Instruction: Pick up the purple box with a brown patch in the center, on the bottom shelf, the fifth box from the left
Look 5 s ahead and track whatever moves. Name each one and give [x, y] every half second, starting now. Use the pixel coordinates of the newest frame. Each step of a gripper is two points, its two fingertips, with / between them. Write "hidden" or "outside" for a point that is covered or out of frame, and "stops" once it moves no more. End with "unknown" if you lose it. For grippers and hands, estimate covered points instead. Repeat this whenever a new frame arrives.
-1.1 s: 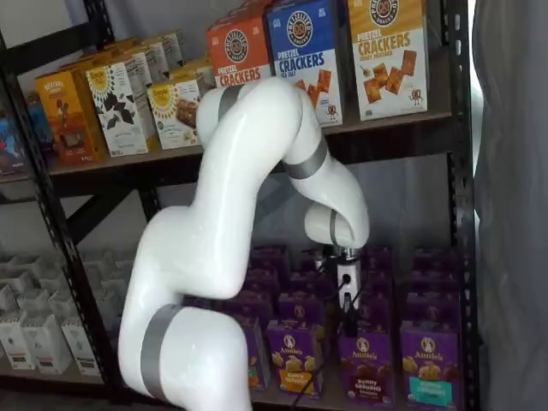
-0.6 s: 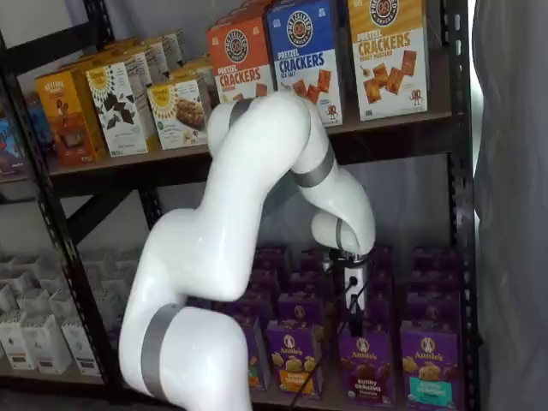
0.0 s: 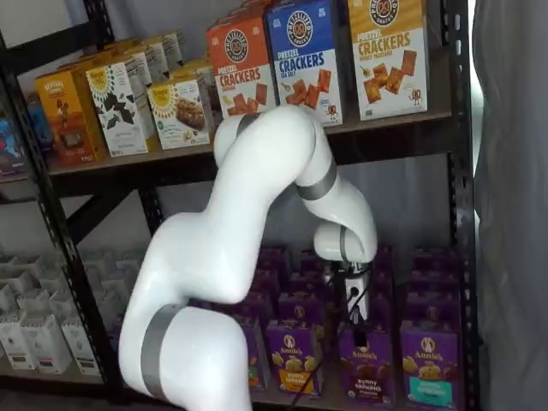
purple box with brown patch: [367, 365] [367, 365] [367, 365] [367, 365] [367, 365] [367, 365] [365, 365] [359, 365] [349, 366] [338, 367] [331, 368]
gripper: [360, 341]/[363, 314] [361, 351]/[363, 324] [361, 353]/[363, 329] [360, 352]/[361, 332] [359, 352]/[360, 337] [359, 350]/[360, 339] [357, 349]/[358, 340] [353, 347]/[354, 338] [342, 348]/[343, 339] [331, 348]/[333, 338] unknown

